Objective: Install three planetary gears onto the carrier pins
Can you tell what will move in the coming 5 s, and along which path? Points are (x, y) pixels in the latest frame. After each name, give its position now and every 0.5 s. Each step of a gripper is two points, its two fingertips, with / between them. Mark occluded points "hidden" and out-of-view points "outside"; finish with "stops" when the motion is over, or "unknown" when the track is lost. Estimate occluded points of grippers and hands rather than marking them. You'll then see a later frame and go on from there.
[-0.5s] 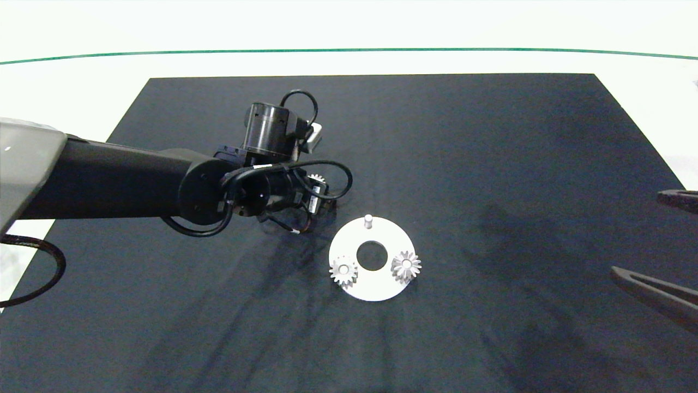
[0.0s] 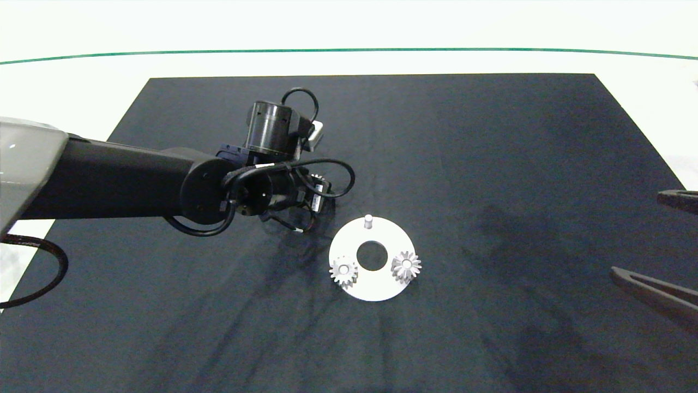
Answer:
small silver gear: (315, 186) hidden hidden hidden hidden (364, 205) (365, 210) (367, 220) stops
robot's left gripper: (292, 177)/(326, 190) (306, 179)/(333, 190) (309, 181)/(330, 189) (311, 179)/(325, 183) (344, 197)/(358, 203) (353, 199)/(366, 206) (358, 201)/(372, 208) (359, 206)/(372, 212) (360, 205)/(373, 212) (341, 197)/(392, 224) (340, 196)/(391, 222)

